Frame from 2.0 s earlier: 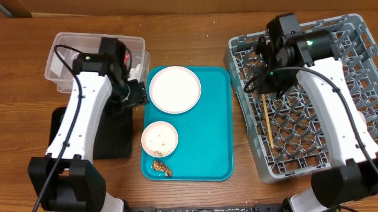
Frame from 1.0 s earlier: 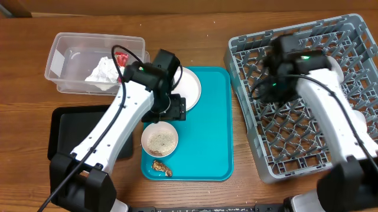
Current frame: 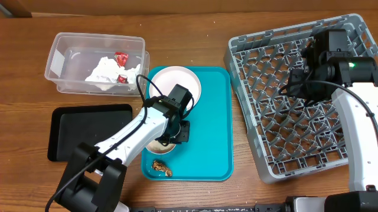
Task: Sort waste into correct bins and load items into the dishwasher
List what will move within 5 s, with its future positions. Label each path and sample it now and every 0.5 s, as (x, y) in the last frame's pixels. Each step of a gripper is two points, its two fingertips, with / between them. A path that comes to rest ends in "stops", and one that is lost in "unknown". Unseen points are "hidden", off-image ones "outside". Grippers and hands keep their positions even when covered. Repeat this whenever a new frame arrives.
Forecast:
small pink bowl: (160, 137) (156, 133) (142, 120) (116, 115) (107, 116) (103, 115) (103, 112) (103, 111) (109, 109) (147, 115) (195, 124)
white rice: (161, 141) (156, 137) (143, 124) (115, 121) (103, 134) stops
robot's left gripper: (178, 140)/(179, 140) (174, 136)/(174, 136) (159, 119)/(159, 119) (125, 106)/(126, 106) (105, 112)/(105, 112) (100, 110)/(100, 110) (101, 109)/(101, 109) (99, 107)/(99, 107) (101, 107)/(101, 107) (151, 102)/(151, 102) (209, 132)/(209, 132)

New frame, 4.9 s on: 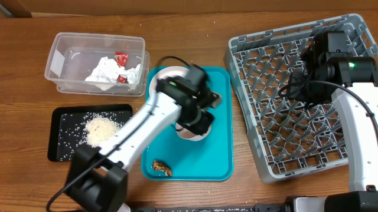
small pink bowl: (194, 124) (198, 127) (198, 127) (198, 127) (207, 127) (207, 127) (207, 127) (213, 104) (236, 61) hidden (315, 50)
robot's left gripper: (205, 130)/(205, 130) (197, 129)/(213, 137) (168, 105)/(188, 109) (125, 100)/(154, 96) stops
robot's right gripper: (288, 93)/(302, 95) (288, 93)/(302, 96) (264, 89)/(277, 92) (209, 112)/(223, 110) (210, 133)/(215, 132) (214, 121)/(222, 121) (221, 120)/(231, 119) (226, 119)/(226, 119) (306, 42)/(306, 42) (351, 45)/(352, 45) (332, 59)/(333, 59)

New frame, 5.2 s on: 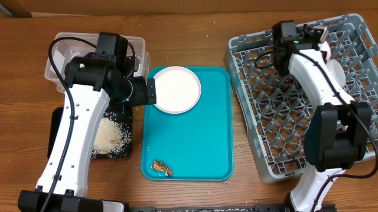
small pink bowl: (315, 50) hidden hidden (289, 67) stops
brown food scrap: (162, 168) (162, 168) (162, 168) (162, 168) (163, 168) (165, 167) (147, 156) (114, 135) (84, 127) (79, 135) (78, 136)
robot's left gripper: (126, 102)/(155, 98) (126, 102)/(156, 98) (128, 116)/(158, 111) (151, 162)/(180, 161) (155, 174)/(180, 168) (158, 168)/(170, 164) (161, 164)/(166, 163) (126, 121)/(130, 119) (72, 126)/(74, 123) (73, 136)/(78, 132) (69, 126)/(79, 116)
robot's right gripper: (325, 65)/(325, 65) (297, 76)/(307, 78) (297, 75)/(325, 87) (292, 76)/(321, 88) (292, 77)/(321, 89) (292, 78)/(321, 90) (292, 78)/(321, 90) (292, 79)/(321, 91) (292, 79)/(321, 91) (292, 80)/(321, 92) (281, 68)/(308, 79)

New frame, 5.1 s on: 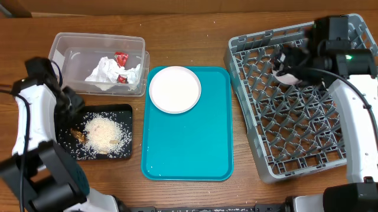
pale pink plate: (175, 90) (175, 90) (175, 90) (187, 94) (199, 91) (251, 47) (280, 25) (275, 37) (271, 49) (268, 57) (268, 57)
robot's left gripper: (69, 117)/(82, 105) (109, 114)/(128, 106) (114, 116)/(134, 109) (114, 116)/(134, 109) (114, 116)/(134, 109) (114, 116)/(134, 109) (114, 116)/(134, 109) (114, 117)/(134, 109) (116, 116)/(137, 110) (117, 132)/(141, 127) (115, 134)/(139, 130)
robot's right gripper: (268, 58)/(294, 67) (194, 72)/(218, 70) (195, 93)/(213, 95) (211, 100)/(214, 100) (217, 100)/(217, 100) (276, 38)/(276, 38) (302, 54)/(302, 54) (277, 70)/(287, 72) (261, 63)/(281, 68) (246, 90)/(271, 94) (252, 101)/(279, 104)

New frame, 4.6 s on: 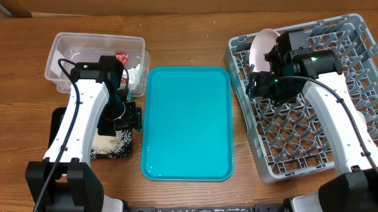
robot's left gripper: (117, 135)/(140, 131) (114, 133)/(137, 129) (99, 132)/(133, 128) stops
robot's right gripper: (247, 92)/(272, 96) (253, 105)/(282, 107) (270, 121)/(302, 124) (270, 122)/(302, 125) (270, 122)/(302, 125) (271, 128)/(303, 132) (270, 126)/(301, 127) (264, 123)/(297, 116) (279, 116)/(309, 119) stops

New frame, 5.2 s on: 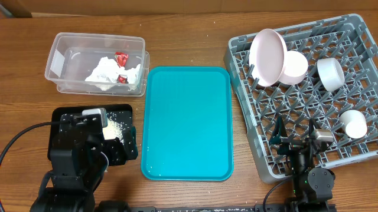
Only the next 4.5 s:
robot's left gripper: (100, 133)/(134, 129) (99, 134)/(133, 130) (106, 123)/(136, 122) (109, 124)/(140, 126) stops

